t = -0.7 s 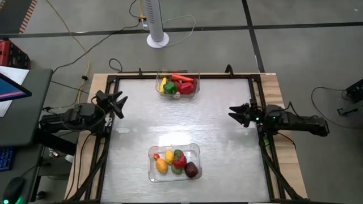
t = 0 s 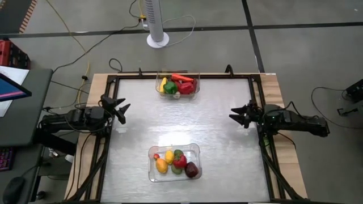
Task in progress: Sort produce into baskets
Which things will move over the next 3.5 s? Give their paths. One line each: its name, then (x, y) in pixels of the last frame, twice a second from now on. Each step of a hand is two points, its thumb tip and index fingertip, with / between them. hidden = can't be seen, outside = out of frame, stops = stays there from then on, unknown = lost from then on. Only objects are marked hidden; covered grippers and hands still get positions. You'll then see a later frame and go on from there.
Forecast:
human hand: outside outside outside outside (7, 189)/(19, 179) (12, 181)/(23, 179) stops

